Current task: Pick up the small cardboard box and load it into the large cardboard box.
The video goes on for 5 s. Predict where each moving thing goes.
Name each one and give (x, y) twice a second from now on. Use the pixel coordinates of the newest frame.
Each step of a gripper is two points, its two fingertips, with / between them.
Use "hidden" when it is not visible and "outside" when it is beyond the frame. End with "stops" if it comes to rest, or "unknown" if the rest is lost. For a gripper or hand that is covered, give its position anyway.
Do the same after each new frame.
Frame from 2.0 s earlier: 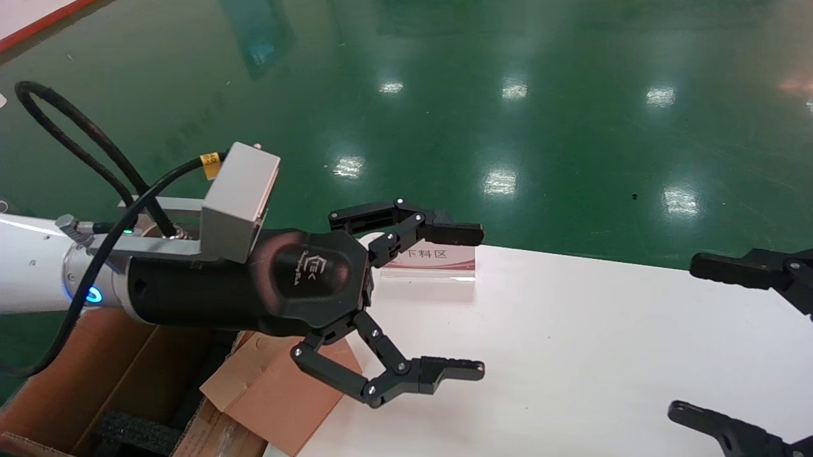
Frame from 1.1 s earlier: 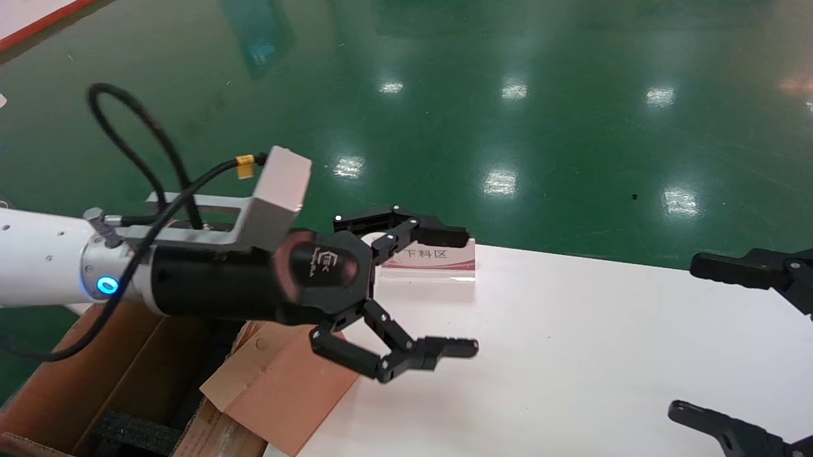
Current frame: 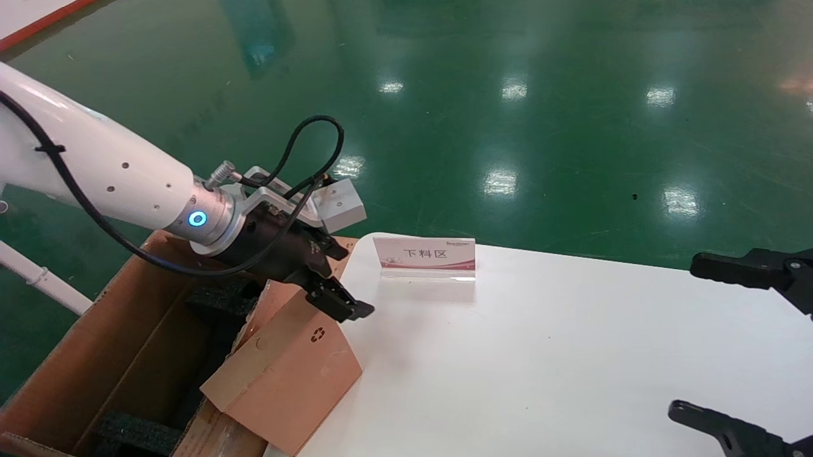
small cardboard box: (282, 372) (282, 372) (282, 372) (282, 372) (282, 372) (282, 371) (283, 370) (284, 369) (289, 312) (254, 208) (168, 207)
robot's left gripper: (373, 312)/(359, 263) (343, 316)/(328, 269) (313, 343)/(300, 294) (300, 359)/(288, 309) (293, 372)/(283, 321) (293, 372)/(283, 321) (294, 371)/(285, 325) (296, 364)/(289, 334) (308, 295)/(302, 280) (261, 185)/(254, 172) (175, 183)/(167, 170)
robot's right gripper: (777, 432)/(788, 291) (777, 432)/(788, 291) (777, 432)/(788, 291) (777, 432)/(788, 292) (777, 432)/(788, 291) (777, 431)/(789, 291) (771, 422)/(782, 295) (752, 391)/(761, 310) (744, 359)/(747, 332) (744, 348)/(745, 341) (744, 348)/(745, 342)

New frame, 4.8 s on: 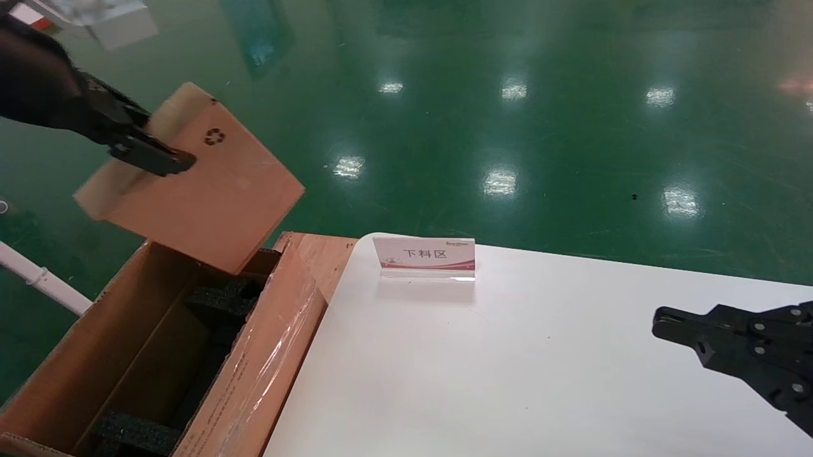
small cardboard box: (192, 179) (133, 249) (107, 297) (105, 317) (105, 323) (105, 325) (105, 326) (109, 331) (113, 337) (115, 342) (124, 350)
robot's left gripper: (206, 171)/(199, 158) (143, 226)/(135, 214) (131, 278)/(123, 268) (133, 296)/(124, 288) (126, 304)/(117, 296) (124, 294)/(115, 287) (121, 298)/(114, 292) (124, 309)/(117, 303) (130, 314)/(122, 309) (130, 321)/(123, 316) (130, 324)/(122, 318)
robot's right gripper: (744, 348)/(745, 342) (744, 348)/(745, 342) (744, 358)/(747, 333) (751, 387)/(759, 312) (769, 420)/(780, 296) (777, 431)/(788, 291) stops

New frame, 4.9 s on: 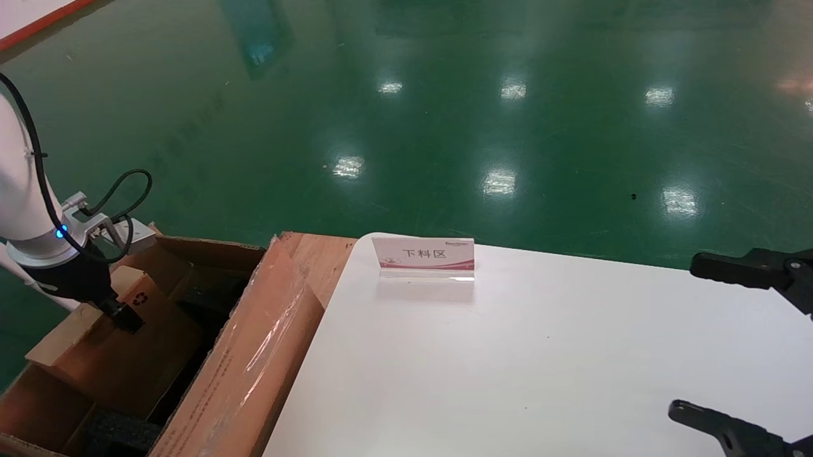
small cardboard box: (117, 345) (153, 370) (178, 387) stops
robot's left gripper: (130, 324)/(123, 318) (132, 327)/(118, 315) (162, 312)/(137, 290) (232, 237)/(204, 210) (269, 207)/(244, 175) (363, 241)/(345, 202) (440, 278)/(429, 225) (485, 323)/(481, 241) (484, 383)/(490, 261) stops

